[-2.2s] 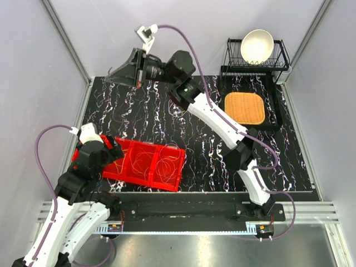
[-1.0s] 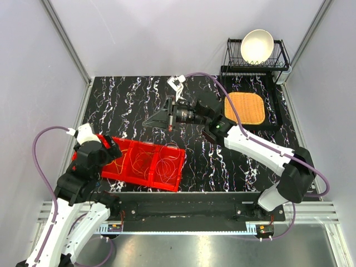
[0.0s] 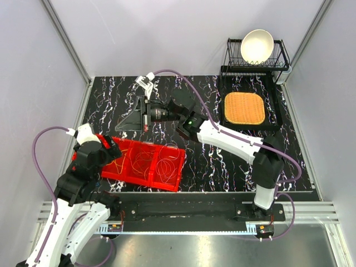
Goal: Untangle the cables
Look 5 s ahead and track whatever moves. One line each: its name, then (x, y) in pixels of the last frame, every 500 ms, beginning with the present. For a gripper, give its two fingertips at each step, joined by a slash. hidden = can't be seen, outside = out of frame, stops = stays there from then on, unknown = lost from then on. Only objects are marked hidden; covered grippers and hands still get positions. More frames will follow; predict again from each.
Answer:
thin brown cable: (132, 142) (133, 148) (135, 151) (137, 149) (137, 150) (139, 156) (140, 161) stops
robot's right gripper: (115, 128)/(115, 128) (114, 133)/(114, 133) (149, 129)/(149, 129) (136, 120)/(136, 120) (117, 127)/(117, 127) (127, 153)/(127, 153) (130, 159)/(130, 159) (138, 153)/(138, 153) (137, 155)/(144, 153) (138, 147)/(149, 142) (158, 120)/(171, 117)

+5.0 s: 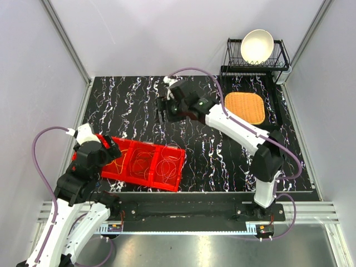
thin white cable: hidden (179, 107) (179, 107) (179, 107) (176, 106) (172, 105) (183, 108) (189, 111) (192, 112) (194, 115) (194, 115)
robot's left gripper: (99, 151)/(116, 144) (99, 151)/(116, 144) (98, 151)/(115, 144) (98, 151)/(115, 143) (98, 151)/(115, 143) (101, 149)/(119, 143) (124, 130)/(137, 129) (155, 124)/(166, 126) (174, 128)/(189, 134) (177, 122)/(189, 126) (185, 123)/(185, 123)
robot's right gripper: (156, 122)/(169, 119) (168, 99)/(179, 101) (169, 97)/(179, 100) (170, 101)/(178, 106) (166, 105)/(166, 105) (161, 86)/(161, 86) (175, 90)/(175, 90) (181, 100)/(181, 100) (184, 103)/(184, 103) (184, 104)/(184, 104) (186, 107)/(186, 107)

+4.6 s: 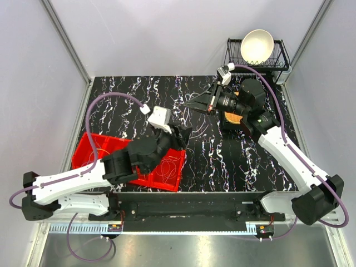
thin white cable: (194, 116) (194, 115) (145, 112) (113, 132) (112, 142) (116, 149) (119, 153) stops
robot's left gripper: (181, 123)/(191, 126) (185, 123)/(185, 123) (145, 119)/(145, 119) (105, 137)/(105, 137) (103, 149)/(103, 149) (113, 152)/(113, 152) (102, 156)/(121, 148) (95, 151)/(116, 142) (97, 150)/(118, 143) (99, 149)/(119, 142) (100, 149)/(120, 142)
robot's right gripper: (184, 104)/(184, 104) (186, 108)/(186, 108) (191, 113)/(203, 117) (190, 121)/(202, 126) (188, 123)/(199, 128) (187, 124)/(197, 129) (186, 124)/(196, 130) (184, 126)/(195, 132) (201, 115)/(218, 116) (219, 116)/(237, 118) (247, 119)/(265, 122)

